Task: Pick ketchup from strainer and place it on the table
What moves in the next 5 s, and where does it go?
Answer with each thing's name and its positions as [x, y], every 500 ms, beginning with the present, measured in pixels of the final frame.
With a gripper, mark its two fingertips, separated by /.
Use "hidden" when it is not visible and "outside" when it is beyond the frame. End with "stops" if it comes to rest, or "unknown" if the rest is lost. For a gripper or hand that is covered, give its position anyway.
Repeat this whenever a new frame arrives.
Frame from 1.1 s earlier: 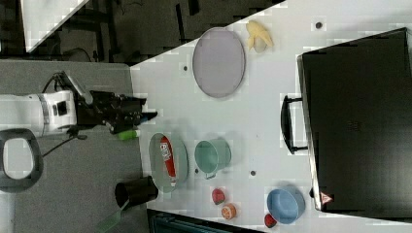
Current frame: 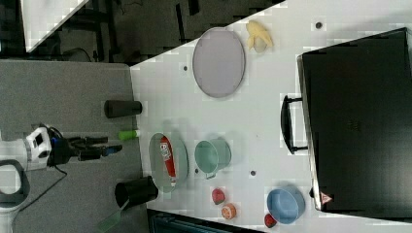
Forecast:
red ketchup bottle: [168, 159] [168, 159] [168, 160] [169, 161] [169, 161] [159, 163] [145, 163] [134, 152] [154, 139] [205, 124] [235, 128]
black robot gripper: [122, 148]/[107, 140] [130, 157]/[118, 155] [146, 158]/[135, 159] [166, 154]/[156, 154] [174, 153]/[165, 153] [166, 156]/[158, 155] [154, 155]/[145, 155] [144, 143]/[134, 142] [164, 131]/[154, 128] [218, 119]/[207, 111] [248, 124]/[236, 114]

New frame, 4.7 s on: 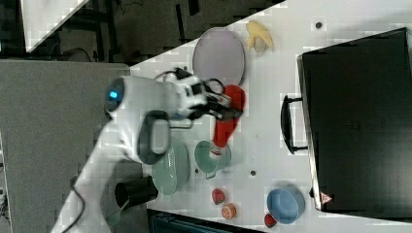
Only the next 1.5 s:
red ketchup bottle: [228, 117] [240, 136] [241, 134] [242, 133]
black robot gripper: [242, 113]/[230, 103] [252, 132]/[240, 122] [233, 124]/[218, 112] [215, 117]/[196, 103]

